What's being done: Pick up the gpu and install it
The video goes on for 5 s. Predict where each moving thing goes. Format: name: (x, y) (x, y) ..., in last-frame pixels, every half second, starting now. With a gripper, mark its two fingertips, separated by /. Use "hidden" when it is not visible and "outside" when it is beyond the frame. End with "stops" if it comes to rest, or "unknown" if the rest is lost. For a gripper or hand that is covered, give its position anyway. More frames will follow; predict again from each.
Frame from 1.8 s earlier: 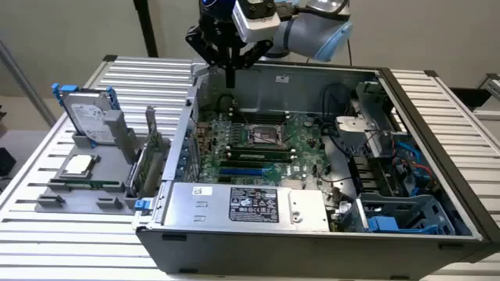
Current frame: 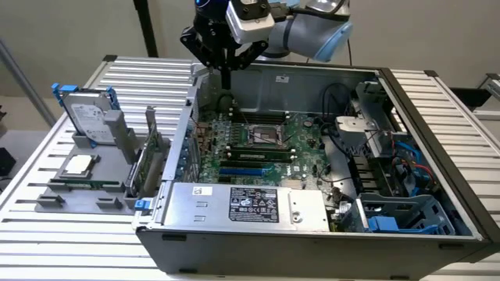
gripper: (228, 88)/(228, 88) (214, 90)/(214, 90) (200, 92)/(200, 92) (186, 94)/(186, 94) (172, 95)/(172, 95) (157, 97)/(157, 97) (143, 99)/(143, 99) (129, 102)/(129, 102) (124, 104)/(124, 104) stops

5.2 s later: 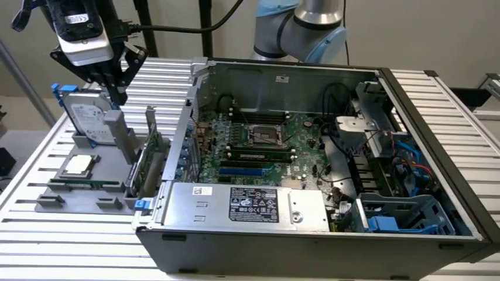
gripper: (124, 104)/(124, 104) (124, 104)/(124, 104) (147, 99)/(95, 96) (148, 99)/(95, 96) (148, 103)/(96, 100) (149, 108)/(98, 105) (150, 113)/(100, 110) (151, 118)/(101, 115) (152, 123)/(103, 119) (153, 127)/(104, 124) (154, 130)/(106, 127)

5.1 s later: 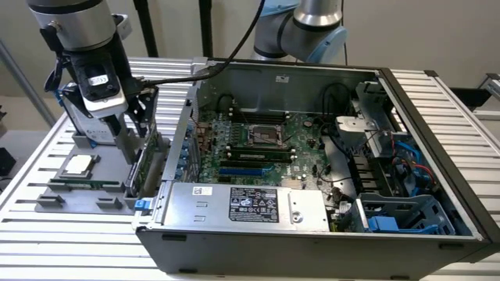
gripper: (155, 131)/(107, 128) (156, 135)/(109, 132) (157, 138)/(110, 135) (158, 142)/(112, 139) (159, 145)/(114, 142) (160, 148)/(115, 145) (161, 152)/(117, 149) (162, 155)/(119, 152) stops

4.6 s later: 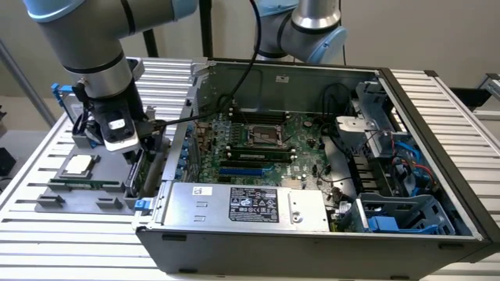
gripper: (163, 157)/(120, 153) (163, 157)/(121, 153) (144, 158)/(144, 158) (144, 159)/(144, 159) (145, 159)/(145, 159) (145, 159)/(145, 159) (145, 159)/(145, 159) (143, 159)/(143, 159) stops

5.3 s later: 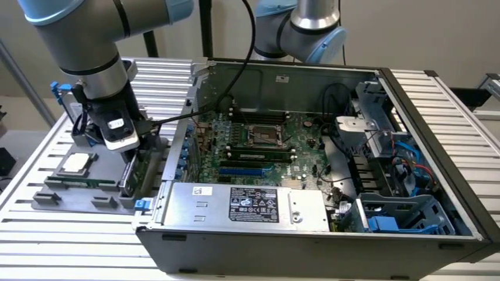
green graphics card: (138, 159) (138, 159) (138, 159) (137, 158) (136, 155) (133, 150) (131, 145) (128, 139) (125, 133) (126, 126) (129, 118)
gripper: (139, 159)/(139, 159) (139, 159)/(139, 159) (139, 159)/(139, 159) (139, 158)/(139, 158) (138, 156)/(138, 156) (137, 151)/(137, 151) (134, 145)/(134, 145) (130, 137)/(130, 137) (127, 129)/(127, 129) (127, 120)/(127, 120) (130, 111)/(130, 111)

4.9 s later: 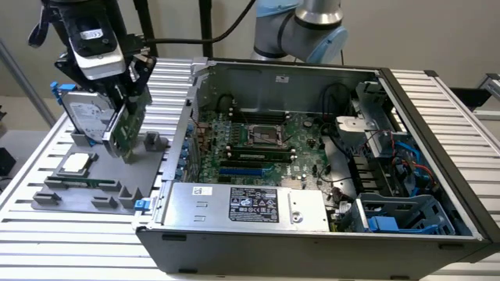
green graphics card: (127, 119) (134, 112) (140, 104) (148, 97) (164, 95) (180, 93) (194, 93) (210, 95) (228, 98) (245, 102) (261, 107)
gripper: (129, 113)/(129, 113) (134, 103)/(134, 103) (141, 92)/(141, 92) (153, 81)/(153, 81) (168, 77)/(168, 77) (183, 78)/(183, 78) (199, 78)/(199, 78) (215, 79)/(215, 79) (231, 84)/(231, 84) (246, 90)/(246, 90) (261, 95)/(261, 95)

